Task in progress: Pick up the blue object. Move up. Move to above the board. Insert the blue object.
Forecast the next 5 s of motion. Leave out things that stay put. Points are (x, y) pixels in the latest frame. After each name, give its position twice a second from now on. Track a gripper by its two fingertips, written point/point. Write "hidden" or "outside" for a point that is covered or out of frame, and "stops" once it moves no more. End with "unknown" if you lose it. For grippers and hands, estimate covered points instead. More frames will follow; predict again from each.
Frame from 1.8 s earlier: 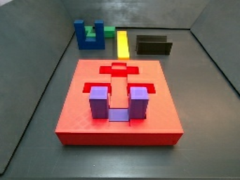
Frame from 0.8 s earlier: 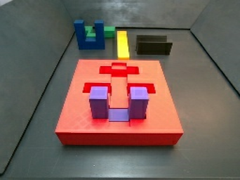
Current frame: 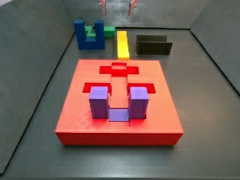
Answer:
gripper: (128, 13)/(104, 13) (122, 15)/(98, 14) (115, 18)/(91, 17) (113, 24)/(90, 23) (111, 29)/(89, 27) (111, 30)/(88, 29) (110, 31)/(88, 29) (110, 32)/(87, 31) (103, 32)/(93, 32) stops

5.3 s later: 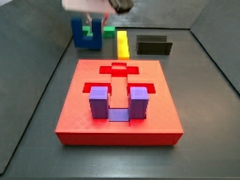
blue U-shaped block: (87, 33) (82, 11) hidden hidden hidden hidden (125, 10) (127, 29) (124, 43) (119, 50) (118, 52)
gripper: (102, 31)/(91, 30) (100, 3)/(89, 3) outside outside outside outside outside (150, 28)/(132, 28) (148, 44)/(132, 43) (143, 51)/(127, 51) (142, 51)/(127, 50)

